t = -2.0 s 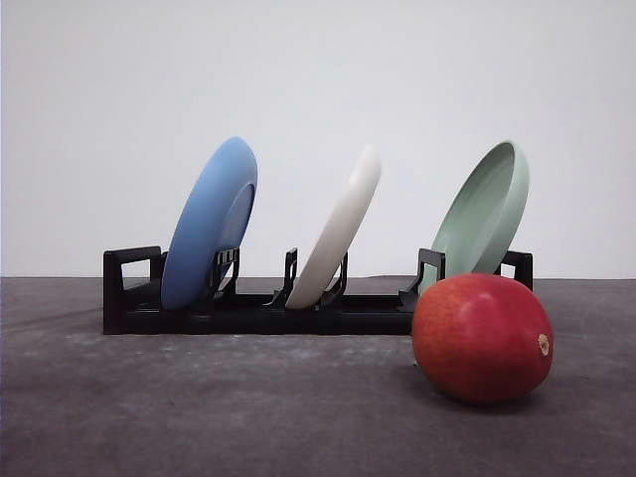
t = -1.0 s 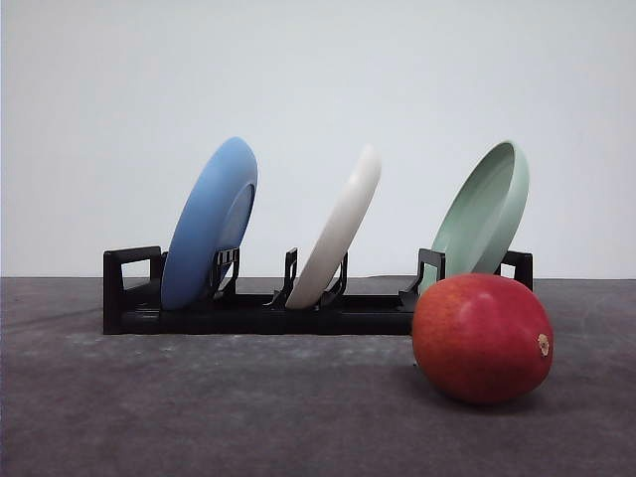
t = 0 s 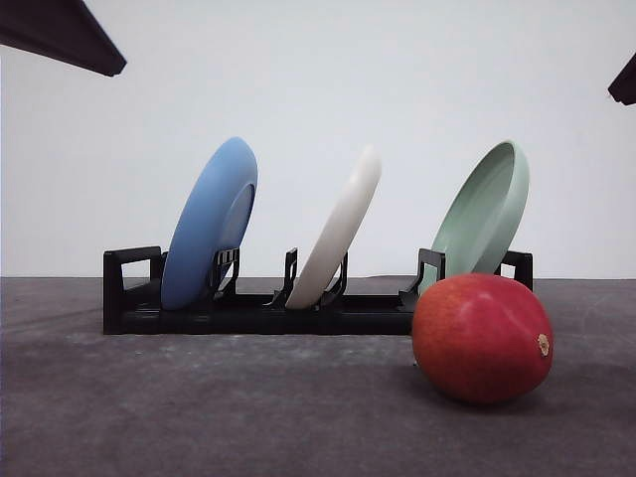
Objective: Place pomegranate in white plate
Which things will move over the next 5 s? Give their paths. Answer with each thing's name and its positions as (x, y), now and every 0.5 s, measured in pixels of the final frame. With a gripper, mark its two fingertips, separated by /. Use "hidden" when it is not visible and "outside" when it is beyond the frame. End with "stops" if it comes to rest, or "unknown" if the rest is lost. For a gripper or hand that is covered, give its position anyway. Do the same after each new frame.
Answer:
white plate: (334, 228) (334, 228) (334, 228) (334, 228) (333, 226) (334, 217) (338, 183) (334, 119) (294, 72) (203, 132) (208, 187)
robot's left gripper: (118, 62)/(127, 56) (164, 20)/(183, 4) (293, 75)/(320, 68) (362, 178)/(393, 176) (372, 193)/(377, 193) (378, 188)/(378, 188) (388, 115)/(388, 115) (406, 8)/(406, 8) outside outside (266, 70)/(266, 70)
robot's right gripper: (603, 91)/(619, 100) (593, 85)/(628, 106) (593, 85)/(629, 106) (593, 85)/(629, 106) (593, 85)/(629, 106) (593, 85)/(629, 106) (593, 85)/(629, 106) (593, 85)/(629, 106) (596, 90)/(632, 111) (604, 103)/outside (609, 110)/outside

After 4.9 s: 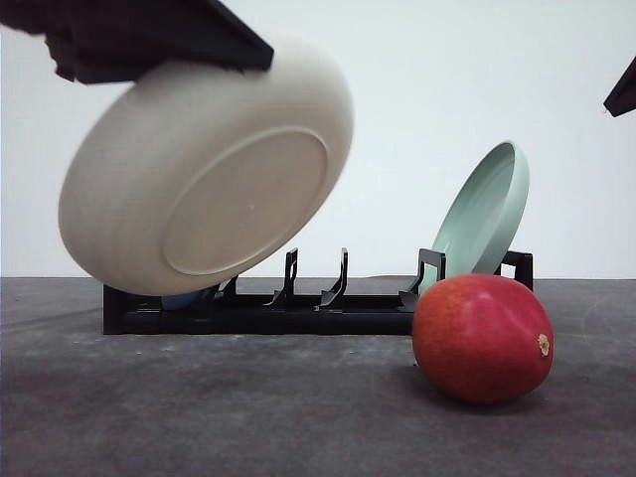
white plate: (206, 166) (215, 273) (225, 373) stops
red pomegranate: (482, 339) (482, 339) (482, 339) (482, 339) (482, 339) (482, 339) (482, 339) (482, 339) (497, 314) (424, 304) (286, 315)
robot's left gripper: (260, 53)/(260, 53) (288, 239)/(288, 239) (295, 354)/(296, 359) (279, 234)/(307, 228) (93, 162)/(120, 147) outside/(11, 132) stops
robot's right gripper: (609, 110)/outside (609, 110)/outside (609, 110)/outside (609, 110)/outside (609, 110)/outside (596, 185)/outside (466, 255)/(536, 270) (412, 331)/(488, 331) (444, 369)/(500, 366) (337, 280)/(390, 289) (206, 330)/(265, 332)

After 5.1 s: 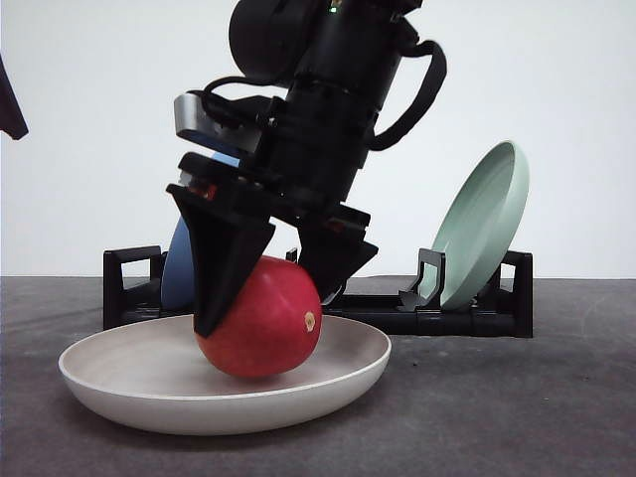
red pomegranate: (258, 317) (243, 327) (240, 329) stops
robot's left gripper: outside/(16, 129) outside/(26, 124) outside/(27, 126) outside/(27, 126) outside/(26, 126) (10, 132)/(10, 132) (2, 133)/(2, 133) outside outside stops
robot's right gripper: (200, 339)/(260, 340) (175, 345)/(254, 345) (212, 235)/(276, 252) (415, 167)/(467, 202) (537, 193)/(596, 220) (583, 220)/(586, 221) (583, 220)/(586, 221) (583, 220)/(586, 221) (583, 219)/(586, 221) (581, 218)/(585, 220) outside

